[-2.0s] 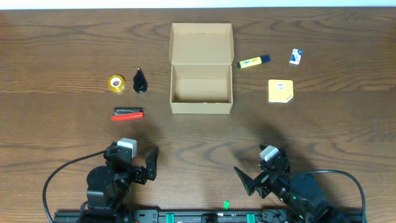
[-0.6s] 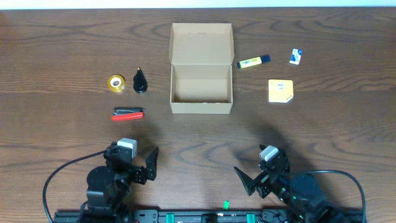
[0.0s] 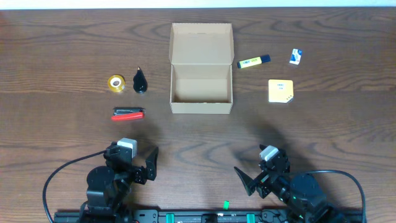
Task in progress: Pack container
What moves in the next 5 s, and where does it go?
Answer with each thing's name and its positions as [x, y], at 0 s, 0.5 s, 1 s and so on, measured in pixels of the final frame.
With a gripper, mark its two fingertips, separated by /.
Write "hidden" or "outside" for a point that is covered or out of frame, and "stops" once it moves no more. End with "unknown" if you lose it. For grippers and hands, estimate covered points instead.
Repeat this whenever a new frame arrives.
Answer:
yellow sticky note pad: [280, 91] [280, 91] [280, 91] [280, 91] [280, 91] [280, 91] [280, 91] [280, 91] [280, 91] [281, 86] [269, 59]
robot's right gripper: [236, 169]/[260, 148] [235, 162]/[257, 149] [236, 156]/[254, 148] [253, 133]/[284, 131] [267, 95]/[300, 98] [274, 94]/[303, 96] [270, 90]/[298, 91] [269, 87]/[297, 88] [269, 87]/[291, 88] [271, 89]/[290, 91] [260, 45]/[283, 44]

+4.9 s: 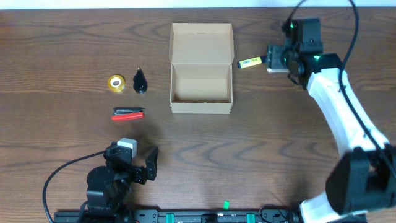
yellow sticky note pad: [282, 60] [218, 56] [196, 80] [192, 89] [190, 92] [188, 96] stops
robot's left gripper: [129, 142]/[157, 149] [129, 142]/[157, 149] [129, 142]/[157, 149] [129, 142]/[157, 149] [129, 142]/[157, 149] [129, 142]/[157, 149] [129, 142]/[157, 149] [129, 142]/[157, 149] [129, 142]/[157, 149] [128, 132]/[157, 140] [119, 118]/[150, 124]
robot's right gripper: [268, 53]/[291, 54] [204, 50]/[227, 46] [181, 80]/[202, 79] [182, 83]/[203, 84] [180, 86]/[201, 87] [176, 86]/[202, 87] [179, 76]/[207, 75] [221, 61]/[253, 63] [255, 72]/[287, 74] [258, 74]/[290, 73] [258, 73]/[290, 72]

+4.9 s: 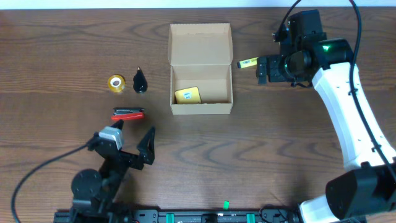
red and black stapler: [128, 113] [128, 113] [128, 113] [128, 113] [128, 113] [128, 114] [128, 116] [128, 117] [132, 110] [138, 101] [148, 86]
robot's left gripper: [123, 121]/[153, 128] [99, 102]/[134, 99] [108, 89]/[141, 83] [114, 89]/[146, 82] [113, 115]/[139, 97] [123, 117]/[142, 97] [119, 121]/[135, 98] [124, 129]/[136, 111] [129, 121]/[130, 119] [127, 123]/[129, 120] [154, 84]/[158, 81]
robot's right gripper: [258, 73]/[290, 72] [258, 74]/[290, 72] [260, 84]/[292, 73] [268, 119]/[300, 99] [268, 124]/[299, 103] stops

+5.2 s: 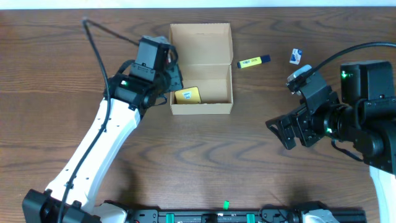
red and black stapler: [160, 70] hidden hidden hidden hidden hidden hidden hidden hidden [191, 81] [191, 81]
robot's left gripper: [170, 74]/[175, 74] [178, 66]/[182, 70] [195, 66]/[196, 71] [198, 83]/[197, 88] [190, 77]/[189, 81] [190, 77]/[189, 82] [189, 72]/[187, 86] [188, 68]/[188, 86] [180, 65]/[187, 85] [164, 87]/[177, 95] [169, 97]/[175, 100]

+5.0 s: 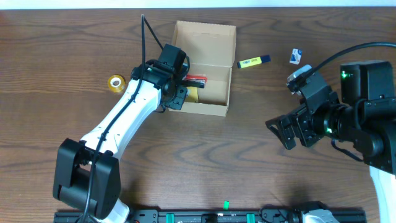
robot's left gripper: [169, 97]/[175, 100] [168, 98]/[175, 100] [165, 90]/[174, 93] [156, 86]/[168, 89] [144, 79]/[159, 81] [108, 74]/[125, 73] [103, 75]/[125, 76] [103, 81]/[125, 82] [106, 80]/[126, 81] [107, 84]/[121, 84] [103, 77]/[118, 77]

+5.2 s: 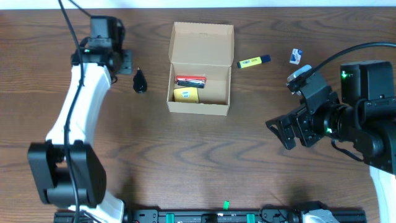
robot's left gripper: [109, 60]/[124, 61] [169, 64]/[184, 69] [204, 84]/[217, 91] [209, 85]/[222, 91] [210, 87]/[222, 94] [213, 86]/[222, 97] [221, 84]/[224, 98] [222, 85]/[224, 98] [222, 83]/[225, 100] [221, 82]/[224, 100] [205, 71]/[211, 92]

